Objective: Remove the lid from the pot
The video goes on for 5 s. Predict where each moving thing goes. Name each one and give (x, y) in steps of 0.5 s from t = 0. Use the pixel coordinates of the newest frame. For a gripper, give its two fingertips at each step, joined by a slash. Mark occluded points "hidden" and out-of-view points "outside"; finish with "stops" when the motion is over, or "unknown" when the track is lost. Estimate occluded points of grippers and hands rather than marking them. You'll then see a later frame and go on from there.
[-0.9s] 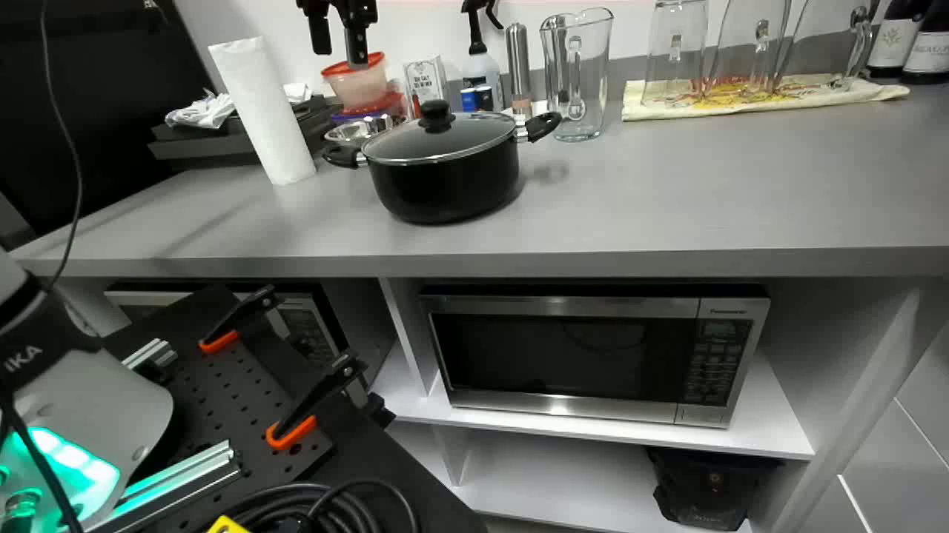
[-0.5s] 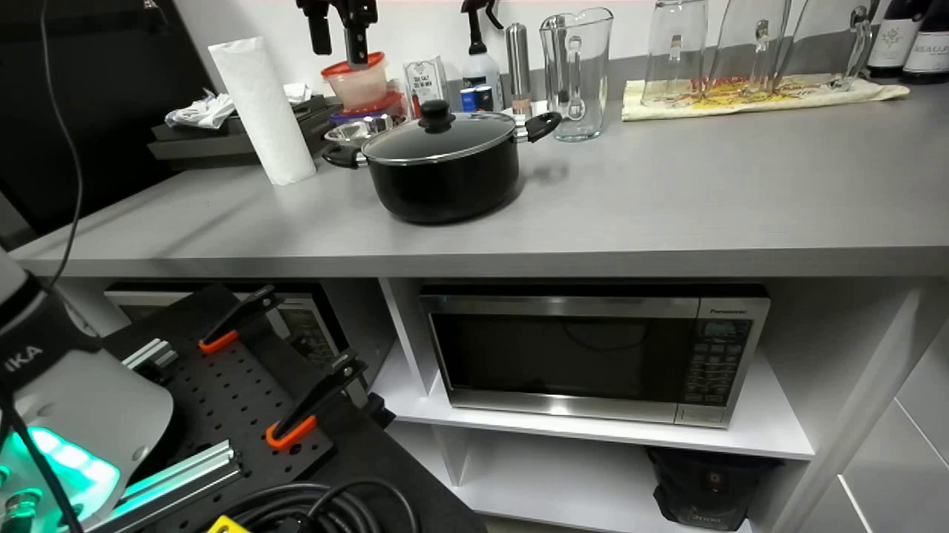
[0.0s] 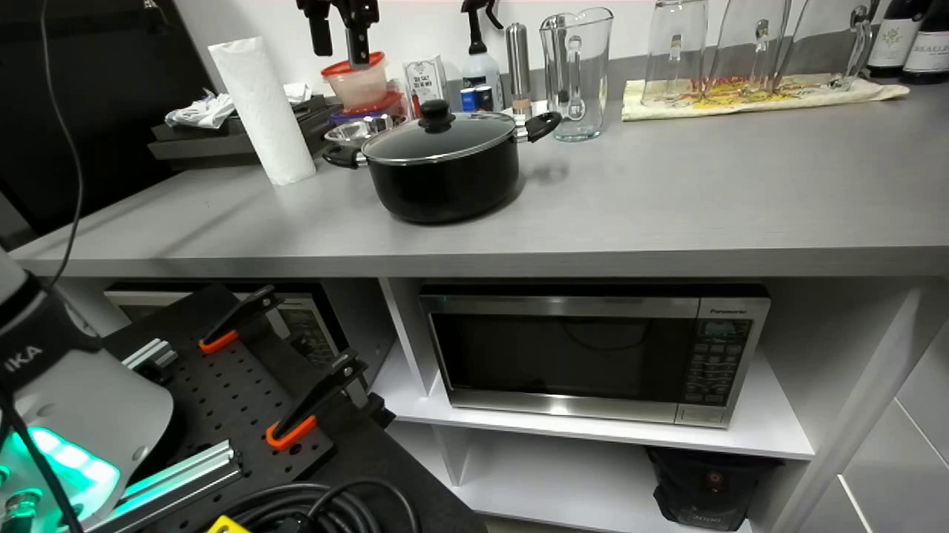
gripper: (360, 71)/(327, 59) (409, 74)/(367, 77) (495, 70)/(446, 89) (508, 59)/(461, 84) (491, 59)/(446, 80) (466, 87)/(421, 100) (456, 105)/(410, 116) (451, 113)/(415, 120) (447, 110)/(423, 115) (442, 104)/(417, 110) (453, 91)/(427, 98)

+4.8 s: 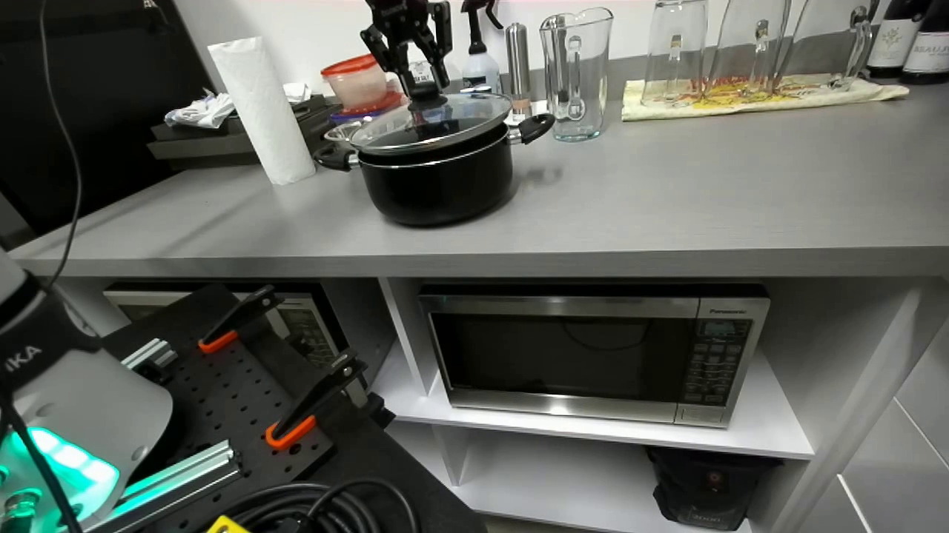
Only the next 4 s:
glass lid with black knob: (430, 121) (462, 131) (502, 154) (543, 179) (584, 203) (615, 193) (629, 195) (621, 200) (614, 201)
gripper: (443, 93)/(418, 99) (477, 99)/(451, 104) (531, 111)/(503, 111) (566, 138)/(539, 134) (600, 166)/(578, 158) (627, 158)/(611, 152) (637, 165)/(624, 159) (629, 177)/(618, 170) (621, 178)/(612, 170)

